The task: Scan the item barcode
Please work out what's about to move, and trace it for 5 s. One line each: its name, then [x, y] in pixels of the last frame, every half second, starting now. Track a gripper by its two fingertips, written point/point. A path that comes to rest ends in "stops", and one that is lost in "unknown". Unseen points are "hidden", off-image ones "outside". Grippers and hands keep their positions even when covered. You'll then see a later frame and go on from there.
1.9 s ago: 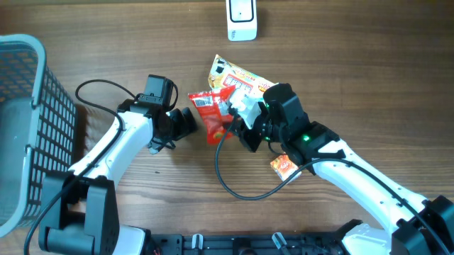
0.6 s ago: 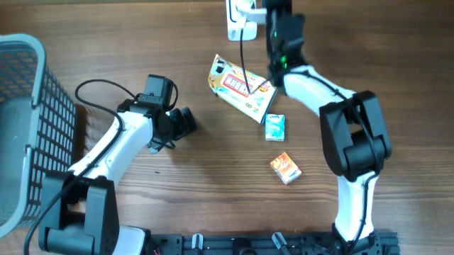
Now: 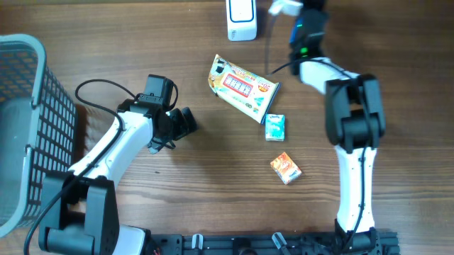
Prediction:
red snack bag: hidden [440, 50] [439, 69] hidden [438, 72] stops
small teal tissue pack: [275, 127] [275, 127] [275, 127] [275, 127] [279, 131] [285, 136] [284, 137] [282, 140] [280, 143] [279, 145] [277, 147]
large pale yellow wipes pack: [243, 88] [243, 88] [243, 88] [243, 88] [248, 91] [255, 94] stops
robot's right gripper: outside [447, 73]/outside [372, 51]/[407, 51] [250, 72]/[265, 71] [258, 106]/[290, 107] [298, 112]/[331, 127] [287, 113]/[299, 115] [303, 160]/[303, 160] [280, 118]/[298, 115] [279, 147]/[291, 149] [275, 143]/[286, 145]

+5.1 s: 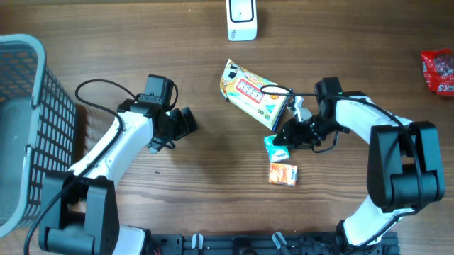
small teal tissue pack: [277, 147] [272, 136] [265, 110] [252, 65] [272, 52] [272, 52] [262, 43] hidden [244, 7] hidden hidden
robot's right gripper: [274, 143]/[284, 146] [280, 151]/[284, 152] [269, 111]/[269, 112] [257, 70]/[257, 70] [275, 57]/[275, 58] [276, 56]/[276, 57] [270, 56]/[270, 58] [246, 4]/[248, 4] [244, 12]/[245, 11] [402, 34]/[403, 34] [407, 62]/[439, 73]

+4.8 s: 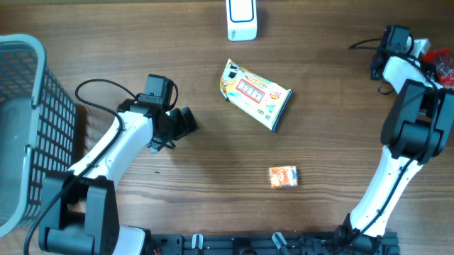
small orange tissue pack: [283, 176] [283, 176] [281, 191] [282, 195] [282, 199] [283, 194] [288, 160] [292, 158] [296, 164] [296, 169] [296, 173]
robot's right gripper: [415, 80]/[439, 81] [347, 45]/[373, 60] [270, 179]/[289, 181] [268, 185]/[286, 186] [279, 181]/[286, 181] [279, 202]/[282, 202] [285, 154]/[285, 154] [299, 142]/[299, 142] [283, 156]/[284, 156] [300, 168]/[300, 168] [293, 146]/[322, 156]

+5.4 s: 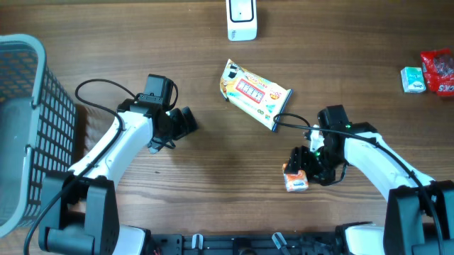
small orange tissue pack: [295, 177] [284, 174] [284, 174] [282, 173] [277, 158] [263, 113] [255, 110] [292, 76] [294, 76] [283, 66] [275, 21]
robot's right gripper: [285, 171]/[305, 179] [280, 169]/[307, 181] [285, 173]/[294, 176] [286, 176]/[293, 179] [279, 159]/[279, 160] [270, 114]/[270, 114] [261, 113]/[261, 113] [300, 83]/[300, 83] [300, 83]/[300, 84] [296, 81]/[295, 81] [279, 37]/[280, 38]

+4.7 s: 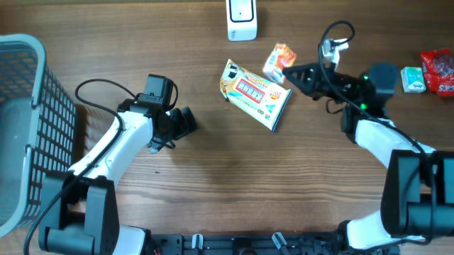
small orange tissue pack: [279, 62] [274, 3] hidden hidden hidden hidden [409, 45] stops
large pale yellow wipes pack: [255, 94] [255, 94] [255, 94] [255, 94] [255, 94] [255, 94] [255, 94] [270, 118] [272, 120] stops
robot's left gripper: [165, 142]/[194, 127] [165, 142]/[194, 127] [165, 142]/[194, 127] [165, 142]/[194, 127] [165, 142]/[194, 126] [165, 142]/[194, 126] [165, 142]/[194, 126] [165, 142]/[194, 126] [179, 144]/[206, 128] [216, 134]/[241, 125] [239, 129]/[263, 119]
robot's right gripper: [283, 71]/[283, 71] [278, 1]/[279, 1] [249, 10]/[249, 10] [335, 6]/[335, 6] [406, 71]/[419, 70] [366, 30]/[403, 41] [244, 91]/[254, 91] [282, 134]/[282, 134] [258, 106]/[267, 107] [272, 119]/[283, 120] [270, 116]/[282, 116]

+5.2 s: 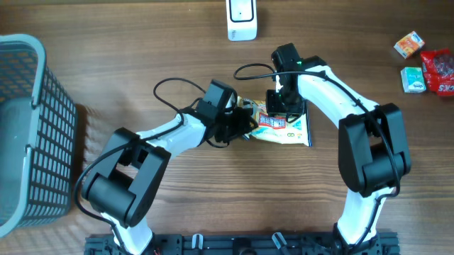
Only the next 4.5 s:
large pale yellow wipes pack: [274, 121] [254, 129] [234, 137] [211, 147] [198, 145] [196, 145] [213, 138] [235, 130] [256, 121] [249, 116]
robot's left gripper: [245, 132]/[257, 126] [212, 132]/[215, 131] [197, 133]/[200, 132] [186, 157]/[187, 156] [153, 158]/[178, 149] [157, 147]/[159, 146] [157, 147]/[157, 147] [194, 126]/[195, 125] [230, 127]/[231, 127] [193, 96]/[193, 95]
robot's right gripper: [270, 115]/[282, 116] [269, 117]/[282, 118] [240, 125]/[243, 125] [242, 143]/[244, 143] [242, 141]/[248, 141] [218, 122]/[218, 122] [216, 139]/[216, 139] [274, 120]/[275, 120] stops

